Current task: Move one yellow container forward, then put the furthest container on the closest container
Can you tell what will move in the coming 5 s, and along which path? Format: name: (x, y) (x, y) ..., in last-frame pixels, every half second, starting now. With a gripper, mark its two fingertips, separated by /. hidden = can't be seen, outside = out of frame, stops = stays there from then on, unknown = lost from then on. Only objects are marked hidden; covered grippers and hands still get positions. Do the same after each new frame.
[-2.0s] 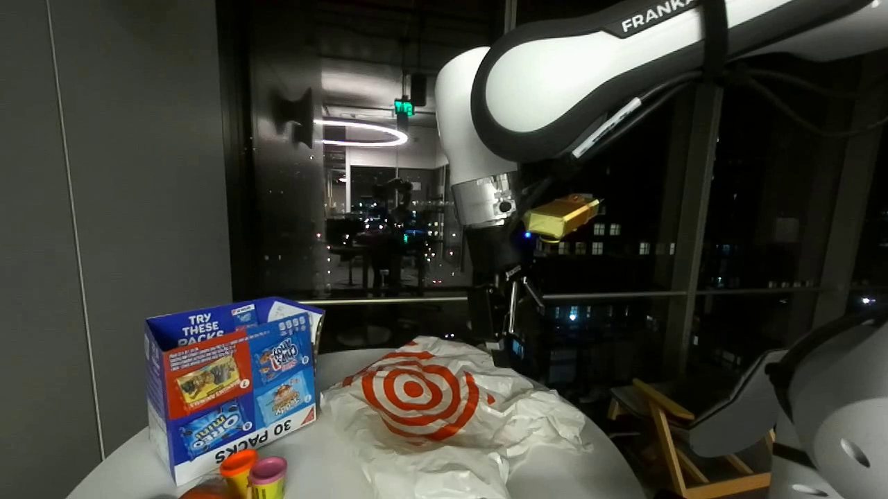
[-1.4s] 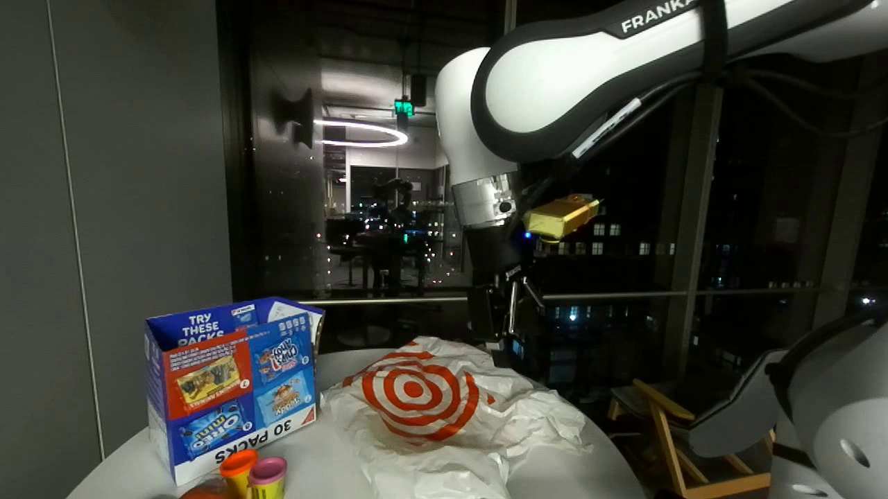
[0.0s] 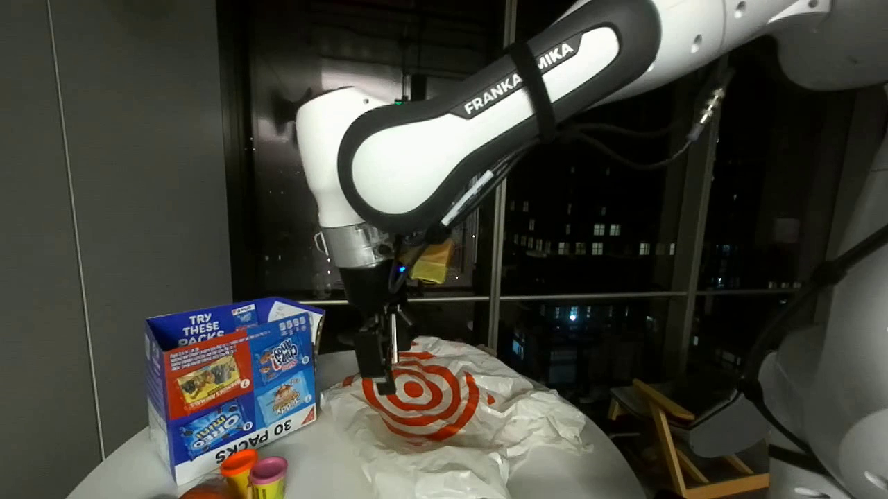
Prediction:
yellow container with pink lid: (269, 482) (269, 482) (269, 482) (269, 483) (268, 482) (273, 477) (279, 476) (280, 478) (286, 469) (305, 460) (325, 487)
gripper: (403, 349)/(389, 389) (343, 384)/(330, 426) (312, 412)/(302, 452) (283, 428)/(285, 463) (273, 441)/(280, 473) (273, 442)/(278, 473) (289, 458)/(290, 490) (295, 468)/(295, 489) (296, 470)/(295, 486) (326, 444)/(320, 461) outside

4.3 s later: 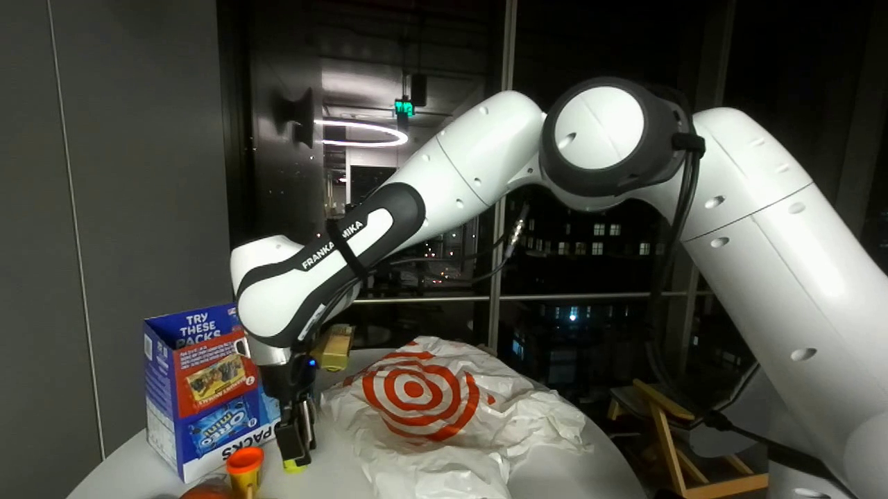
yellow container with pink lid: (296, 448) (323, 484) hidden hidden hidden hidden hidden hidden hidden hidden hidden
gripper: (311, 449)/(307, 465) (344, 476)/(339, 497) outside outside outside (365, 494)/outside (352, 463)/outside (351, 463)/outside (297, 421)/(291, 464) (262, 426)/(233, 465) (258, 426)/(218, 467)

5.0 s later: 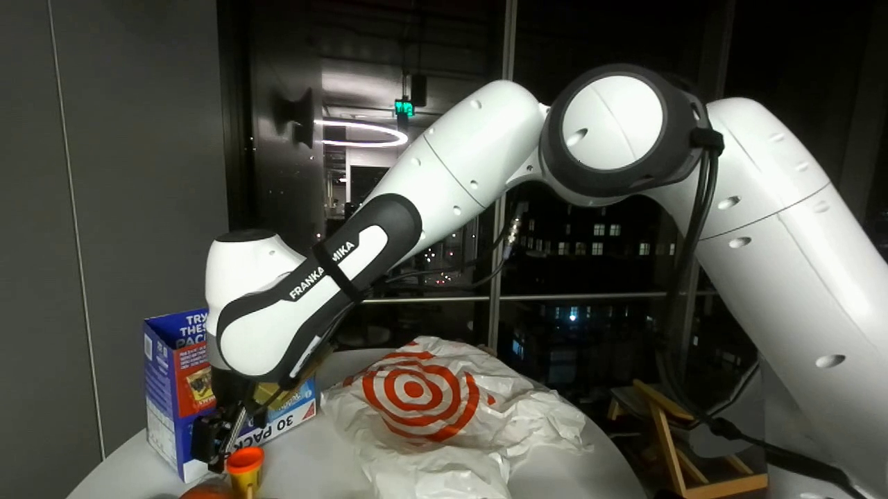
yellow container with orange lid: (246, 471) (246, 471) (249, 466) (254, 461) (273, 445) (303, 448) (338, 473) (350, 492) stops
gripper: (258, 426)/(218, 467) (268, 434)/(226, 475) (269, 446)/(238, 477) (264, 453)/(243, 475) (269, 417)/(248, 437) (311, 439)/(292, 460) (344, 460)/(329, 486) (351, 487)/outside outside outside (349, 475)/outside

